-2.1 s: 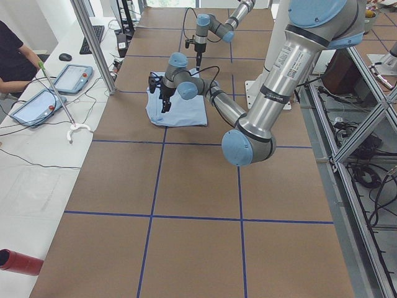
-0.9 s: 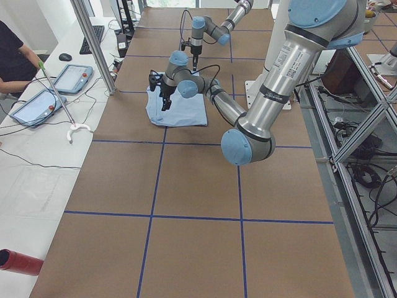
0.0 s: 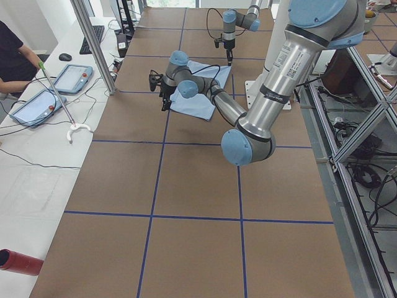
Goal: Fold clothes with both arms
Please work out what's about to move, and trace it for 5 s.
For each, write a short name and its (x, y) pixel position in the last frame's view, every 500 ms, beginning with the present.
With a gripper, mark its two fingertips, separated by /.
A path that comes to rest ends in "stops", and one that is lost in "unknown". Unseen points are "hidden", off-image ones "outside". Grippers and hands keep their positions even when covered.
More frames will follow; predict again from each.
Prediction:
light blue cloth: (198, 89) (201, 87) (204, 85) (207, 84) (207, 84) (207, 84) (204, 85) (200, 87) (189, 94) (186, 94) (183, 95)
robot's left gripper: (163, 111)/(161, 98) (166, 107)/(164, 94) (195, 107)/(189, 95) (216, 116)/(208, 107) (217, 117)/(210, 110) (213, 114)/(212, 114) (207, 111)/(207, 111) (180, 111)/(180, 111) (153, 111)/(153, 111) (142, 106)/(142, 104) (138, 104)/(138, 94)
robot's right gripper: (235, 67)/(235, 67) (248, 69)/(247, 67) (226, 63)/(225, 59) (214, 61)/(214, 57) (213, 62)/(213, 58) (213, 62)/(213, 58) (213, 62)/(213, 58) (212, 62)/(212, 58) (209, 60)/(210, 57) (206, 61)/(207, 57) (196, 68)/(198, 63)

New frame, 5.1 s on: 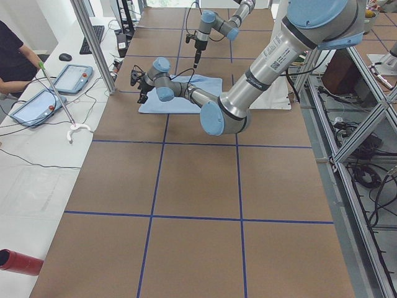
robot's left gripper: (139, 102)/(139, 90) (147, 96)/(147, 82) (151, 93)/(151, 80) (153, 97)/(153, 83) (154, 97)/(154, 83) (154, 97)/(154, 83) (154, 97)/(154, 83) (154, 96)/(155, 83) (155, 93)/(156, 79) (156, 88)/(157, 73) (156, 87)/(157, 73)
robot's right gripper: (194, 70)/(195, 64) (191, 76)/(190, 69) (190, 81)/(187, 73) (190, 83)/(187, 75) (190, 83)/(187, 75) (187, 80)/(184, 72) (185, 77)/(181, 69) (179, 73)/(176, 64) (172, 75)/(168, 66) (168, 78)/(165, 70) (167, 81)/(164, 72)

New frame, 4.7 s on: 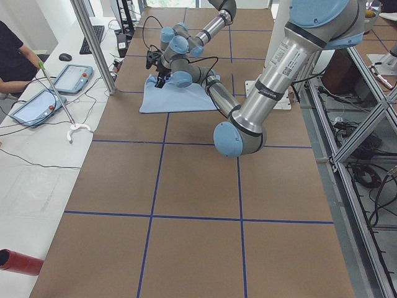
robot's left gripper: (156, 87)/(157, 73) (156, 87)/(157, 73) (156, 87)/(157, 73) (156, 86)/(157, 72) (157, 86)/(157, 72) (177, 95)/(175, 81) (212, 104)/(205, 92) (229, 108)/(220, 98) (227, 109)/(219, 101) (226, 110)/(219, 102) (225, 109)/(220, 105)
robot's right gripper: (168, 80)/(164, 71) (167, 81)/(164, 72) (168, 82)/(165, 73) (164, 76)/(161, 67) (158, 71)/(156, 62) (164, 65)/(162, 57) (184, 56)/(182, 49) (190, 54)/(190, 49) stops

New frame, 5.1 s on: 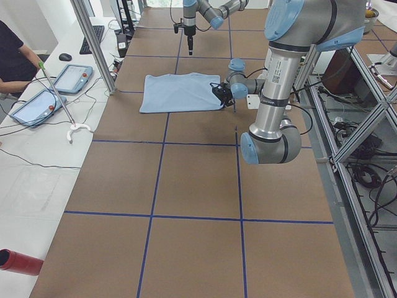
robot's right gripper: (191, 56)/(190, 50) (192, 57)/(192, 51) (202, 66)/(205, 61) (215, 77)/(219, 70) (216, 80)/(220, 73) (215, 81)/(219, 74) (214, 83)/(218, 76) (213, 84)/(217, 77) stops

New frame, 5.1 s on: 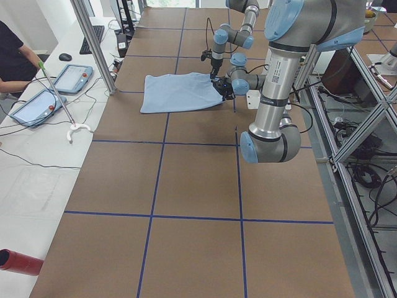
light blue cloth: (182, 93) (184, 93) (186, 92) (188, 92) (191, 93) (195, 93) (194, 94) (190, 94) (186, 94) stops
robot's left gripper: (223, 101)/(223, 101) (223, 101)/(223, 101) (223, 102)/(223, 101) (231, 94)/(231, 93) (244, 88)/(243, 88) (230, 87)/(230, 87) (208, 90)/(208, 89) (193, 95)/(193, 94) (173, 99)/(173, 98) (164, 106)/(160, 96) (155, 112)/(153, 99)
robot's right gripper: (212, 83)/(215, 79) (213, 80)/(213, 80) (213, 79)/(213, 79) (219, 74)/(219, 74) (229, 71)/(229, 71) (214, 70)/(214, 69) (195, 75)/(195, 75) (183, 77)/(183, 77) (170, 78)/(171, 78) (157, 74)/(165, 70) (154, 65)/(161, 60)

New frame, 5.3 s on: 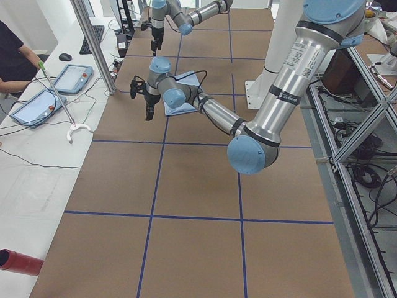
robot's left gripper: (143, 125)/(145, 111) (120, 161)/(130, 146) (124, 197)/(139, 180) (137, 216)/(152, 198) (148, 222)/(160, 202) (157, 218)/(167, 197) (163, 221)/(172, 200) stops
robot's right gripper: (156, 53)/(159, 47) (167, 26)/(166, 21) (185, 12)/(183, 7) (200, 2)/outside (202, 3)/outside (201, 4)/outside (199, 6)/(199, 1) stops

